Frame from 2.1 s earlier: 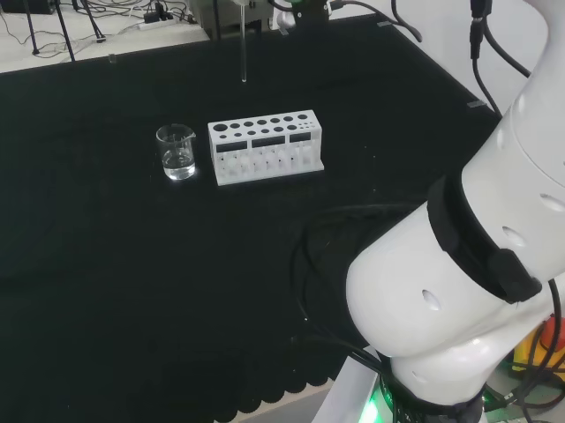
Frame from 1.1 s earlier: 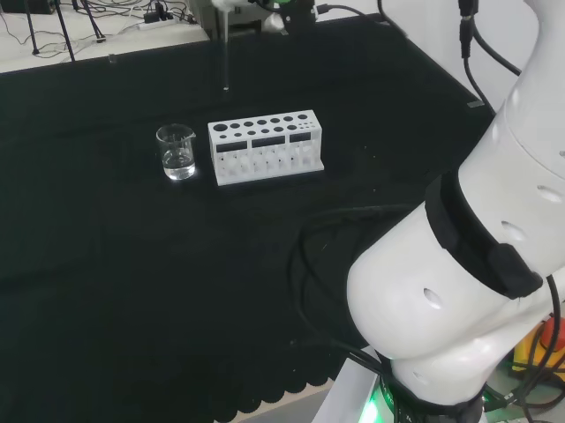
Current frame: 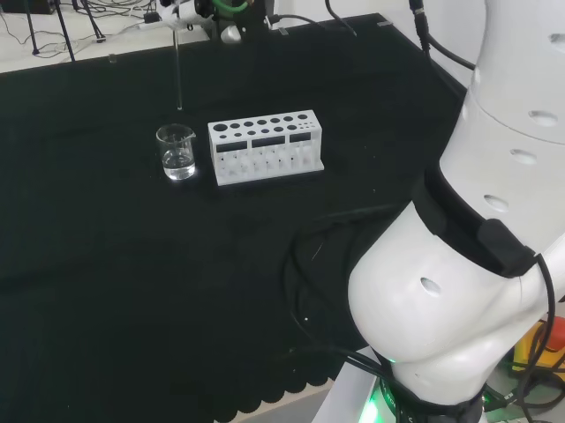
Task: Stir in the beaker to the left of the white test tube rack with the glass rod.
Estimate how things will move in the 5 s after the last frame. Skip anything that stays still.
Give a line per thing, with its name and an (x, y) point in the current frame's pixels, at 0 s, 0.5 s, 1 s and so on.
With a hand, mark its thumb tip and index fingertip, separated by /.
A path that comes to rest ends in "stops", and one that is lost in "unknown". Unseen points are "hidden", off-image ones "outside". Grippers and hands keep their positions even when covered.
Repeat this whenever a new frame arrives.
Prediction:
glass stirring rod: (177, 61) (176, 81) (170, 98) (167, 107) (167, 111) (166, 113) (166, 113) (165, 114) (171, 114) (179, 111) (178, 111)
robot hand with white fingertips: (178, 21)/(170, 25) (177, 43)/(169, 48) (172, 60)/(163, 64) (169, 69)/(161, 73) (169, 74)/(161, 77) (168, 76)/(160, 79) (168, 76)/(160, 80) (167, 77)/(159, 81) (173, 76)/(165, 80) (180, 73)/(172, 77) (179, 74)/(171, 78)

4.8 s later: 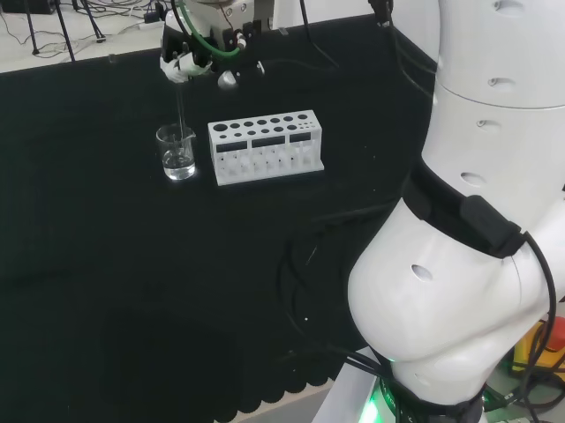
glass stirring rod: (181, 111) (173, 111) (169, 111) (182, 110) (172, 109) (174, 109) (175, 107) (173, 103) (171, 99) (171, 96) (171, 93)
robot hand with white fingertips: (182, 74)/(174, 78) (174, 74)/(166, 78) (170, 73)/(162, 77) (183, 72)/(175, 76) (173, 71)/(165, 75) (175, 71)/(167, 75) (177, 69)/(169, 74) (175, 66)/(166, 70) (174, 61)/(165, 66) (174, 58)/(166, 62) (175, 54)/(166, 59)

